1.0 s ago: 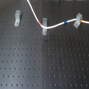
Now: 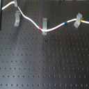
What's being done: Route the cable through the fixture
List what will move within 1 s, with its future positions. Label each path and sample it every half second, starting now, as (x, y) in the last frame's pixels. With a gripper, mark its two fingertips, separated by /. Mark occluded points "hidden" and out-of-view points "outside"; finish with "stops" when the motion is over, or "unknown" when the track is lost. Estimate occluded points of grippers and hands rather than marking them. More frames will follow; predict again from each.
robot gripper: (16, 7)/(18, 7) (14, 7)/(15, 7) (14, 15)/(16, 15)

